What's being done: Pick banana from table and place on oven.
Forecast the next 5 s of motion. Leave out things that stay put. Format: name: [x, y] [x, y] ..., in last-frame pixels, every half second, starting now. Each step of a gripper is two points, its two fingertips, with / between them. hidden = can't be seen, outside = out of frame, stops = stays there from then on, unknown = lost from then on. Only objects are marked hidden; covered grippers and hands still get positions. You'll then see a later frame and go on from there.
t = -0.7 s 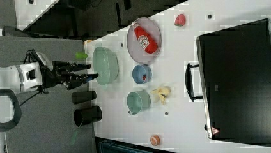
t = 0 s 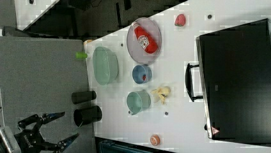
yellow plush peeled banana: [161, 94] [161, 94] [161, 94] [161, 94] [157, 91] [151, 88] [133, 85] [115, 83] [119, 82] [141, 81] [206, 81]
black two-finger robot gripper: [65, 113]/[79, 134] [100, 101]/[111, 119] [133, 89]/[142, 105] [144, 87]/[153, 100] [148, 90]/[156, 98] [148, 92]/[154, 97] [130, 89]/[137, 94] [112, 87]/[120, 92] [115, 86]/[124, 92] [137, 86]/[147, 94] [200, 88]/[210, 95]

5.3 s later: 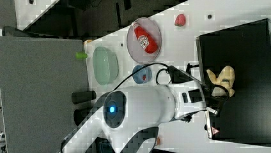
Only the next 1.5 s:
black two-finger robot gripper: [217, 90]/[226, 97] [207, 84]/[223, 95] [180, 80]/[202, 93] [150, 80]/[175, 91]

